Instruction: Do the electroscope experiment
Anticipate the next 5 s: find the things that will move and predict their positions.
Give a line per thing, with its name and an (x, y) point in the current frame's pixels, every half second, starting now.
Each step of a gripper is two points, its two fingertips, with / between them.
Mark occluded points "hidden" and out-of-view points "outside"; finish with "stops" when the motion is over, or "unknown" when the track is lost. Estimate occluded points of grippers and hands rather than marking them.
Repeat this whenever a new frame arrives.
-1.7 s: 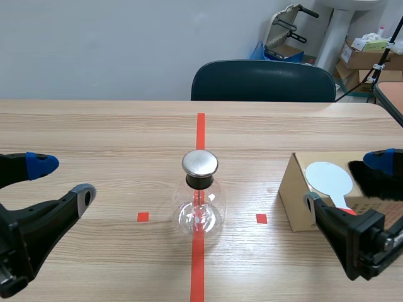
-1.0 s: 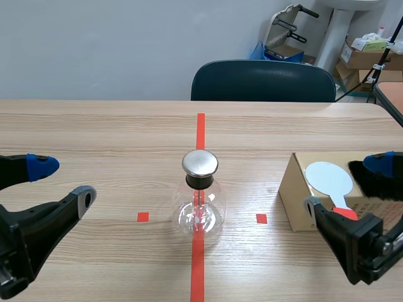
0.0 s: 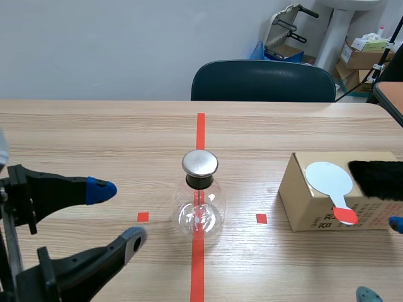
robot's left gripper: (117, 195)/(142, 229) (138, 230)/(159, 278) (136, 230)/(158, 278) (127, 216)/(151, 257) (127, 213)/(152, 254) stops
robot's right gripper: (363, 293)/(394, 230) (351, 250)/(386, 200) (336, 228)/(368, 182) (326, 222)/(356, 175) (329, 220)/(355, 177) (337, 209)/(348, 191) (342, 201)/(342, 200) (342, 201)/(343, 201) (346, 201)/(346, 201) stops

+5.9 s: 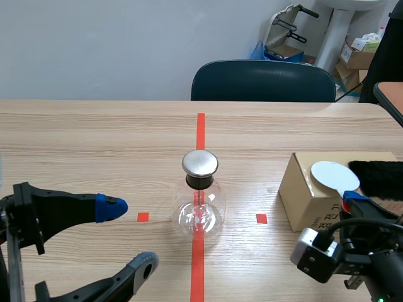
white paddle with red tab: (338, 183) (338, 183) (337, 183) (337, 140) (309, 124) (296, 132) (294, 141) stops
robot's left gripper: (127, 211)/(152, 252) (127, 211)/(152, 252) (127, 211)/(152, 252) (128, 215)/(148, 248) (155, 240)/(155, 240) (148, 239)/(148, 239) (143, 213)/(143, 213) (141, 224)/(141, 224) (157, 232)/(157, 232) (164, 234)/(164, 234) (164, 234)/(164, 234)
robot's right gripper: (346, 201)/(347, 201) (346, 201)/(347, 201) (346, 201)/(346, 200) (346, 163)/(346, 162) (313, 140)/(313, 140) (298, 157)/(298, 157) (298, 160)/(298, 160) stops

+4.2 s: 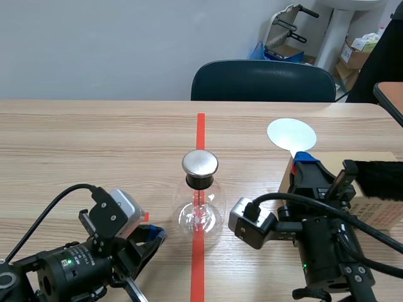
white paddle with red tab: (294, 142) (295, 141) (295, 141) (295, 141) (295, 141) (295, 141) (295, 141) (282, 142) (266, 144) (246, 147) (224, 156)
robot's right gripper: (298, 162)/(299, 162) (298, 162)/(299, 162) (299, 162)/(299, 162) (299, 162)/(299, 162) (299, 162)/(299, 162) (299, 162)/(299, 162) (299, 162)/(299, 162) (299, 162)/(299, 162) (285, 163)/(286, 163) (257, 168)/(257, 168) (229, 180)/(229, 179)

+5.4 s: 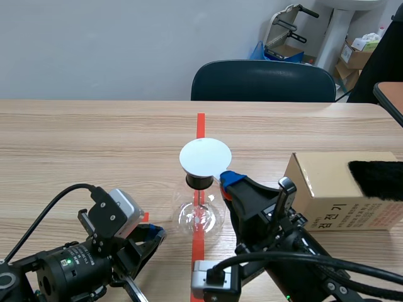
white paddle with red tab: (210, 164) (210, 164) (246, 150) (309, 143) (272, 147) (230, 157) (209, 164) (219, 160) (239, 152) (275, 146) (307, 142)
robot's right gripper: (226, 184)/(226, 183) (226, 184)/(226, 183) (258, 171)/(258, 170) (314, 165)/(314, 164) (291, 165)/(292, 164) (238, 178)/(238, 177) (224, 186)/(224, 185) (224, 186)/(224, 185) (243, 176)/(243, 175) (302, 163)/(303, 163) (311, 163)/(311, 163)

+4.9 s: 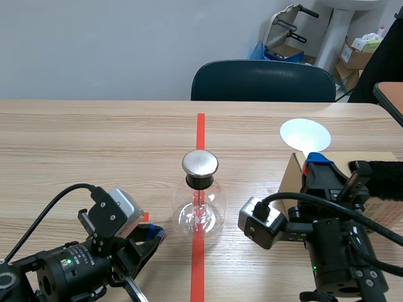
white paddle with red tab: (307, 142) (307, 141) (308, 141) (308, 140) (308, 140) (306, 140) (303, 142) (319, 157) (376, 162) (392, 180) (394, 192)
robot's left gripper: (164, 233)/(164, 233) (164, 233)/(164, 233) (164, 233)/(164, 233) (164, 233)/(164, 233) (164, 233)/(164, 233) (164, 233)/(164, 233) (157, 221)/(157, 221) (146, 221)/(159, 233) (132, 213)/(144, 236) (122, 238)/(131, 270) (139, 236)/(151, 274)
robot's right gripper: (311, 163)/(311, 163) (311, 163)/(312, 163) (312, 162)/(313, 161) (312, 162)/(312, 161) (312, 162)/(312, 161) (308, 162)/(308, 161) (308, 160)/(308, 159) (330, 178)/(330, 178) (397, 167)/(398, 167) outside outside

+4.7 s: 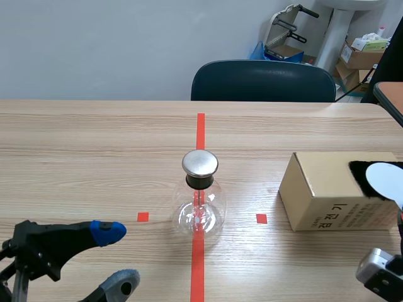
white paddle with red tab: (392, 189) (396, 194) (400, 198) (386, 202) (378, 202) (391, 200) (391, 199) (383, 196) (396, 190) (400, 190) hidden
robot's left gripper: (122, 233)/(132, 269) (151, 243)/(165, 283) (155, 229)/(169, 268) stops
robot's right gripper: outside (389, 216)/(389, 215) outside outside outside (393, 230)/(394, 229) (389, 227)/(390, 226) (393, 225)/(394, 224) (401, 225)/(401, 225) outside outside

